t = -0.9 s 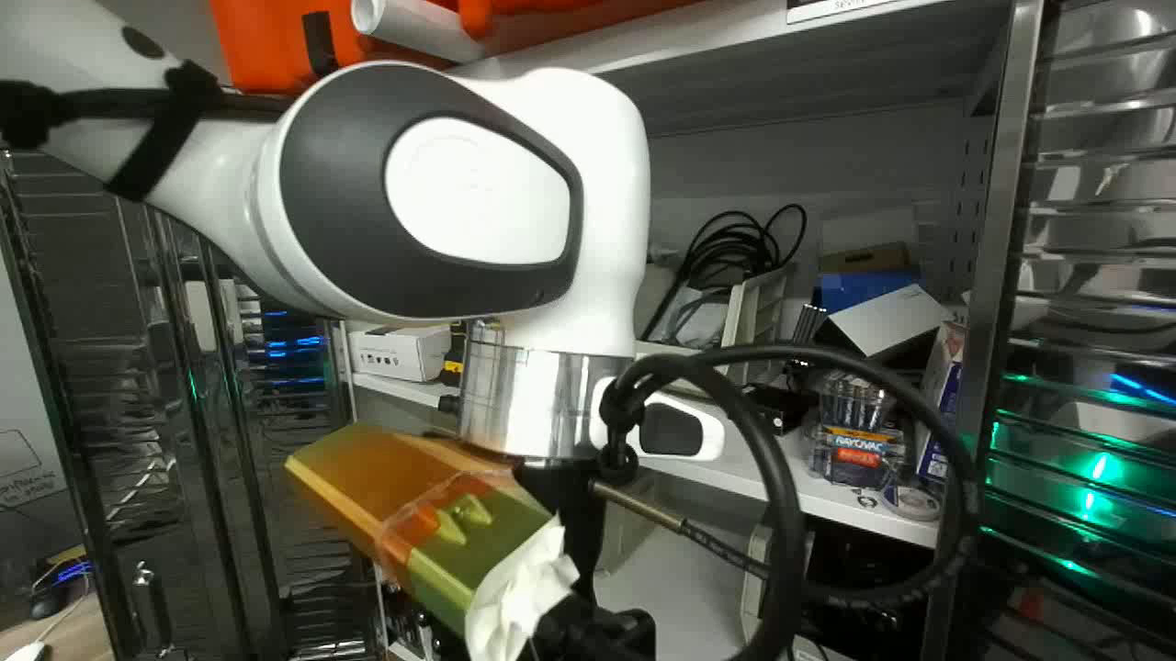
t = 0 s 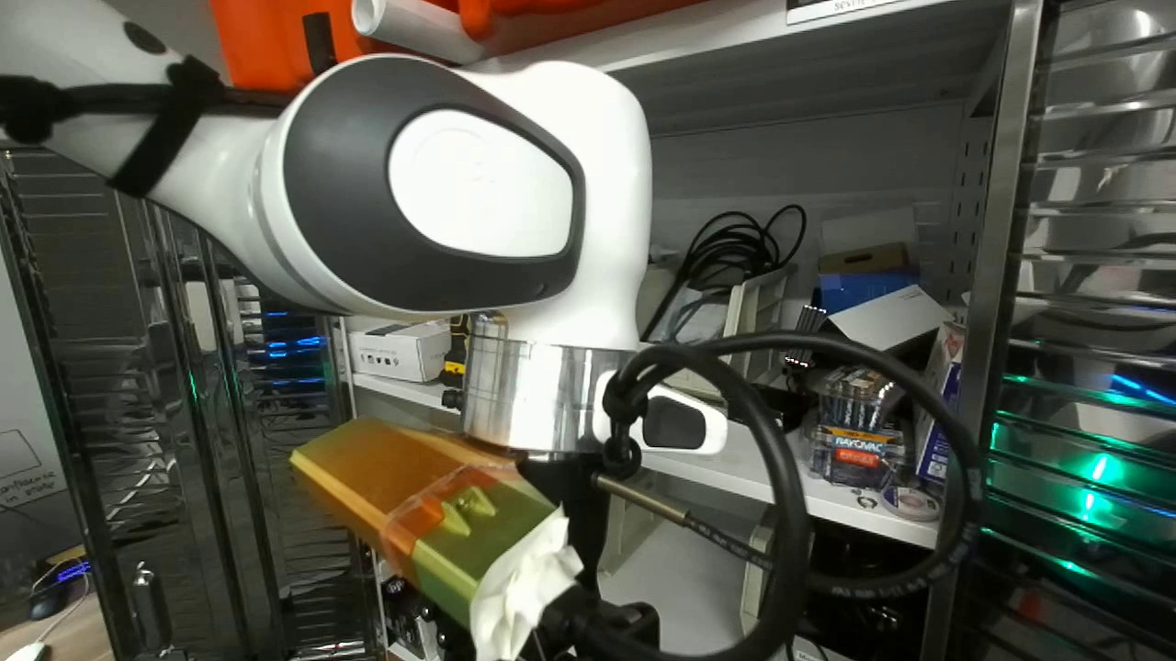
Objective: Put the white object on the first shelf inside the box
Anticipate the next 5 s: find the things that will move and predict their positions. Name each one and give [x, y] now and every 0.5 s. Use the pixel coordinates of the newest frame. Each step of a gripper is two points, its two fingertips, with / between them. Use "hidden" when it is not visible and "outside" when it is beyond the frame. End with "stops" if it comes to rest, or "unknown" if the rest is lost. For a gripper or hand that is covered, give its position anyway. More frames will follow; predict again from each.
gripper: outside outside/[473, 627] [568, 530]/[515, 487] [624, 469]/[579, 437] [633, 423]/[595, 397] [633, 414]/[596, 391] [632, 417]/[600, 397] [621, 423]/[610, 416] [626, 428]/[619, 423] [639, 428]/[631, 422] [634, 417]/[626, 409]

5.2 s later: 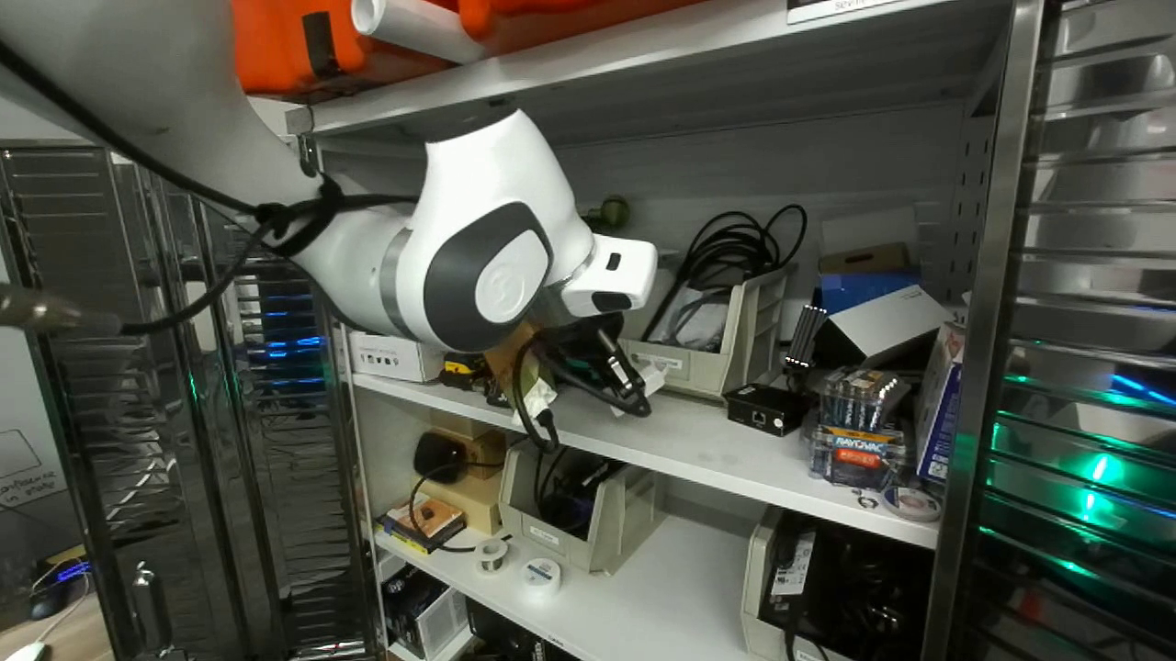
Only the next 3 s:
white power adapter: [638, 386] [651, 329] [656, 330] [659, 336] stops
gripper: [632, 407]/[625, 398] [643, 350]/[636, 340] [670, 313]/[664, 303] [664, 297]/[660, 288] [689, 311]/[672, 280] [677, 365]/[644, 326] [627, 428]/[581, 383]

